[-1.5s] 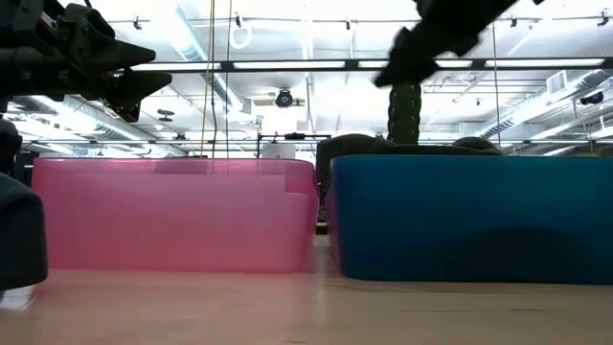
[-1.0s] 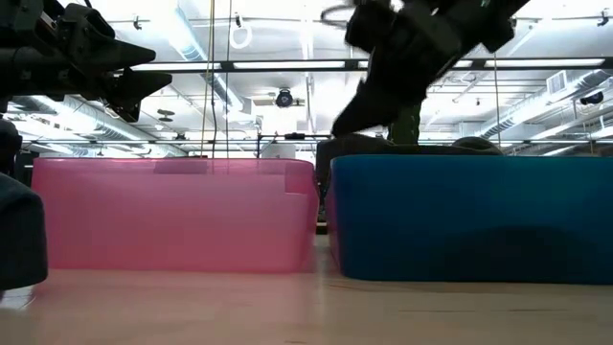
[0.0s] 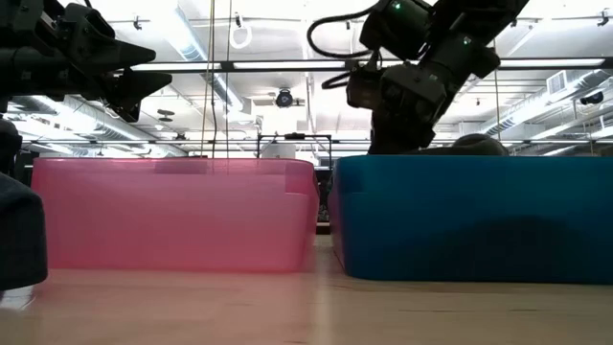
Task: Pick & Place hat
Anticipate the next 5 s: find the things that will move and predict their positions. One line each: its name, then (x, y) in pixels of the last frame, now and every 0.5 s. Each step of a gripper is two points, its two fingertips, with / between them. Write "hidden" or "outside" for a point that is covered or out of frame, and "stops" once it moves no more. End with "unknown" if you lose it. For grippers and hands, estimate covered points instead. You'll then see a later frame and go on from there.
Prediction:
robot's left gripper: (170, 77)/(154, 56) (170, 77)/(154, 56) (170, 77)/(154, 56) (170, 78)/(154, 55) (170, 78)/(155, 52) (171, 73)/(158, 47) (175, 76)/(166, 51) (176, 72)/(168, 47) (179, 53)/(168, 24) (187, 13)/outside outside
robot's right gripper: (360, 183)/(360, 185) (355, 119)/(355, 122) (378, 129)/(378, 132) (374, 54)/(373, 59) outside/(421, 2) outside/(485, 4) outside (510, 40)/(506, 43) (509, 84)/(505, 86) stops

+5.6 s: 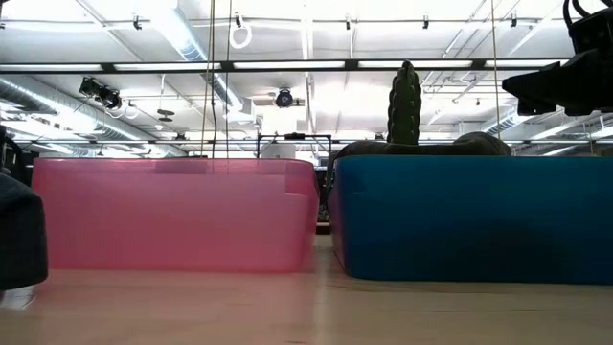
charcoal beanie with white tag: (15, 233) (15, 233) (15, 233) (15, 233) (15, 233) (18, 232) hidden hidden hidden (184, 66) (192, 123)
robot's left gripper: outside outside outside outside outside outside outside outside (114, 14)/(114, 14) (215, 62)/(215, 62) (233, 104)/(233, 104)

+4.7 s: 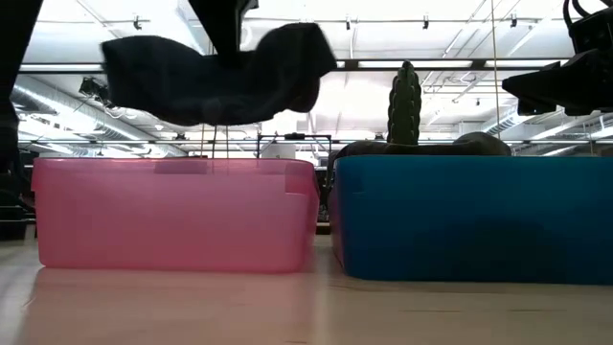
pink plastic bin: (176, 215) (176, 215) (185, 216) (201, 216) (211, 217) stops
gray knit hat: (420, 161) (420, 161) (422, 161) (432, 161) (438, 161) stops
charcoal beanie with white tag: (217, 78) (175, 153) (192, 172) (221, 172) (239, 199) (239, 225) stops
robot's left gripper: (233, 71)/(233, 71) (210, 138)/(210, 138) (229, 167)/(229, 167) (264, 149)/(264, 149) (256, 158)/(255, 161) (237, 137)/(233, 145) (247, 124)/(248, 128) (239, 174)/(237, 180) (223, 179)/(220, 183) (219, 182)/(215, 186) (201, 205)/(199, 210)

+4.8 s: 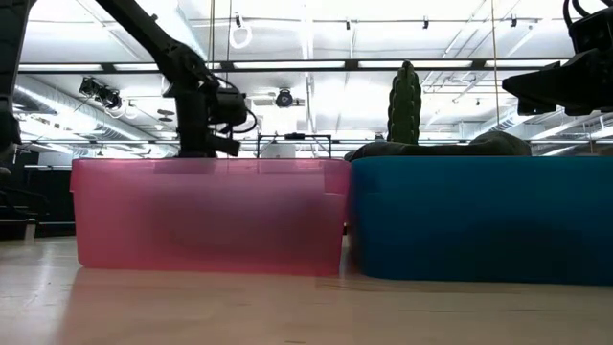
dark rounded winter hat: hidden hidden (191, 161) (193, 145) (204, 124) (238, 109) (238, 199) (234, 213) (234, 203) stops
robot's left gripper: (205, 199)/(202, 203) (188, 209)/(188, 209) (181, 148)/(181, 148) (185, 114)/(185, 114) (192, 93)/(192, 93) (232, 81)/(232, 81) (249, 161)/(250, 161) (243, 181)/(244, 181) (246, 142)/(243, 131) (267, 77)/(259, 63) (261, 60)/(246, 33)

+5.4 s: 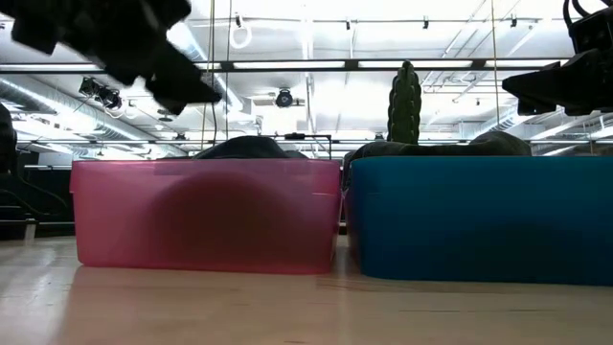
robot's left gripper: (219, 93)/(201, 69) (202, 118)/(185, 93) (181, 40)/(155, 7) (166, 54)/(134, 23) (181, 97)/(159, 74) (177, 118)/(159, 100) (175, 141)/(162, 130) (177, 142)/(168, 130) stops

